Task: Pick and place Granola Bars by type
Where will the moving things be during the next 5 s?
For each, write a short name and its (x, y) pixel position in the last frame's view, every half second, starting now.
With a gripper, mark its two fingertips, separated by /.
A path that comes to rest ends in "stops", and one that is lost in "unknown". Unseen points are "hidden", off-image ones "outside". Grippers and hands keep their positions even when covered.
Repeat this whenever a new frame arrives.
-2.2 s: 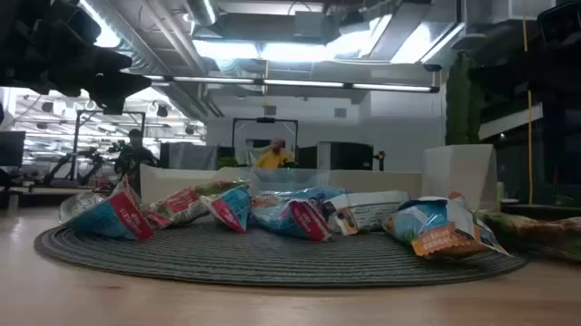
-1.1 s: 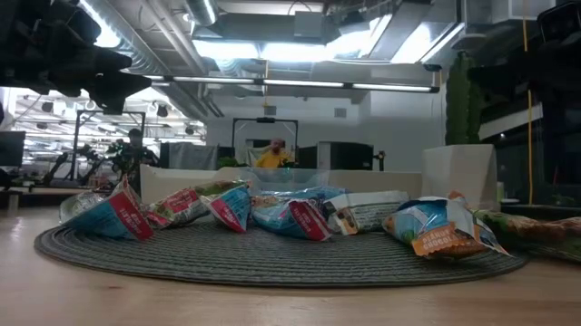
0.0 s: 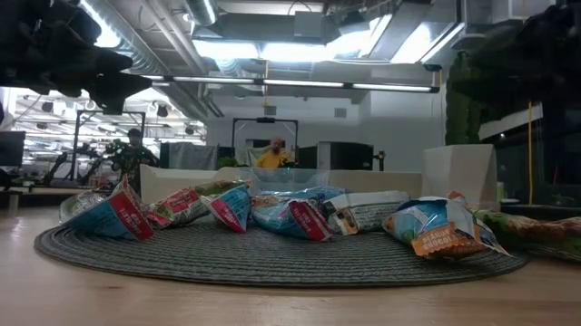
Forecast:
blue and red granola bar: (106, 215) (106, 215) (106, 215) (106, 215) (106, 215) (113, 213) (153, 126) (189, 41) hidden (209, 71) (200, 154)
robot's left gripper: (150, 82)/(132, 65) (162, 61)/(155, 40) outside (149, 91)/(129, 75) (125, 164)/(56, 157) (118, 219)/(57, 224) (62, 166)/(61, 166) outside outside (213, 68)/(213, 68) (191, 154)/(191, 154)
robot's right gripper: (472, 62)/(455, 87) (464, 61)/(453, 89) (464, 53)/(453, 82) (466, 50)/(453, 80) (466, 56)/(453, 85) (474, 51)/(456, 82) (475, 50)/(456, 82) (472, 46)/(455, 78) (466, 35)/(454, 67) (475, 1)/(462, 30) (469, 15)/(460, 41)

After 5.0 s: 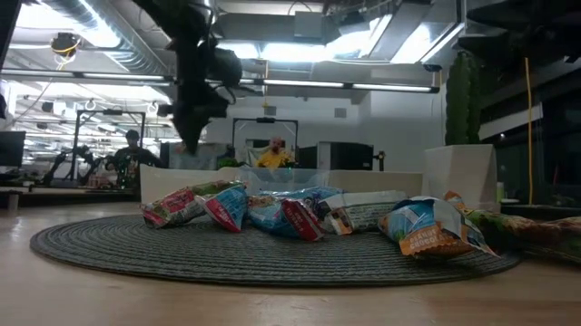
red and green granola bar: (187, 204) (187, 204) (187, 204) (187, 204) (187, 204) (184, 199) (182, 193) (179, 188) hidden hidden (191, 111)
robot's left gripper: (191, 154)/(191, 154) (185, 152)/(190, 153) (213, 97)/(225, 88) outside (227, 34)/(242, 3) (187, 160)/(221, 152) (179, 203)/(206, 210) (181, 200)/(182, 200) outside outside (210, 68)/(210, 68)
robot's right gripper: (469, 15)/(460, 41) (469, 15)/(460, 41) (469, 16)/(460, 42) (468, 24)/(459, 49) (470, 21)/(460, 46) (474, 22)/(460, 47) (474, 21)/(460, 46) (474, 22)/(460, 47) (474, 22)/(460, 47) (474, 23)/(460, 47) (472, 30)/(459, 55)

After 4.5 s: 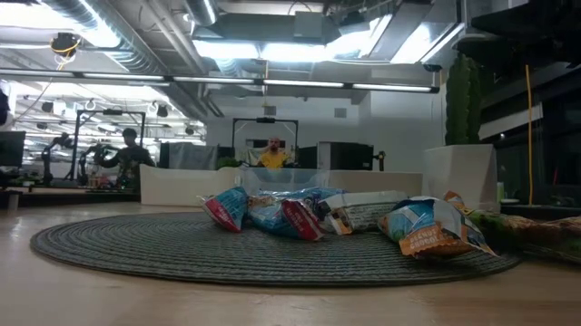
robot's left gripper: outside (210, 68)/(210, 68) (187, 143)/(188, 143) (189, 138)/(201, 136) (258, 18)/outside outside (243, 83)/(264, 70) (217, 159)/(254, 151) (202, 201)/(241, 200) (216, 201)/(220, 200) outside
robot's right gripper: (474, 23)/(460, 47) (472, 30)/(459, 55) (469, 40)/(458, 63) (468, 41)/(458, 64) (467, 43)/(458, 65) (480, 29)/(462, 55) (483, 27)/(462, 53) stops

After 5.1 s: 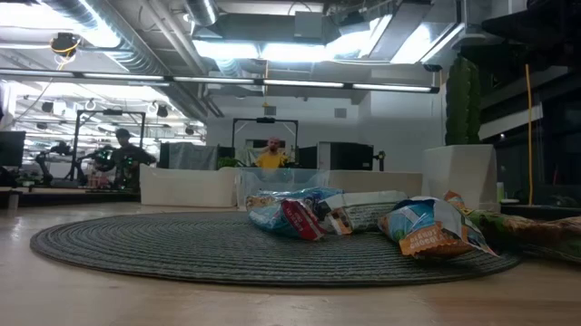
blue and pink granola bar: hidden hidden (193, 70) (190, 125) (194, 168) (195, 175) stops
blue and red granola bar: (285, 218) (285, 218) (285, 218) (285, 218) (285, 218) (285, 218) (285, 218) (285, 218) (285, 218) (296, 218) (300, 85)
robot's left gripper: outside outside (205, 47)/(205, 47) (194, 141)/(194, 141) (192, 142)/(201, 141) (278, 21)/(280, 3) outside (271, 46)/(266, 30) (264, 177)/(237, 171) (260, 224)/(244, 227) (271, 104)/(270, 103)
robot's right gripper: (485, 26)/(463, 52) (479, 30)/(461, 56) (472, 40)/(459, 65) (472, 42)/(459, 67) stops

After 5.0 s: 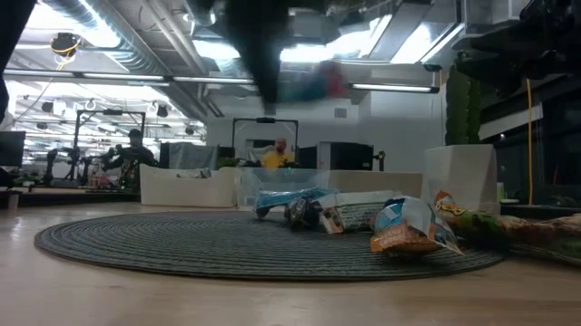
blue and red granola bar: (300, 85) (270, 78) (239, 72) (212, 77) (203, 130) (196, 173) (196, 176) stops
robot's left gripper: (271, 104)/(270, 103) outside (227, 7)/(228, 7) (193, 92)/(194, 92) (177, 142)/(179, 142) (185, 139)/(196, 139) (255, 60)/(260, 41) (271, 13)/outside (268, 139)/(263, 125) (277, 199)/(271, 196) (272, 207)/(270, 205)
robot's right gripper: (473, 45)/(460, 68) (473, 48)/(460, 70) (472, 49)/(459, 70) (470, 58)/(459, 79) stops

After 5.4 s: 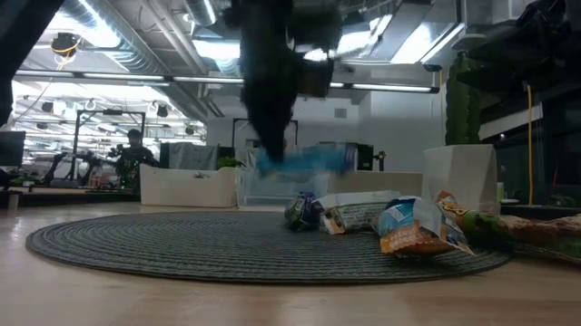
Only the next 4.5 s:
light blue granola bar: (305, 161) hidden (276, 9) (278, 77) (280, 144) (281, 198) stops
robot's left gripper: (276, 164)/(276, 163) outside (275, 3)/(275, 2) (274, 89)/(275, 89) (274, 160)/(276, 159) (270, 126)/(278, 119) outside (292, 32)/(286, 25) (316, 136)/(288, 136) (308, 197)/(278, 196)

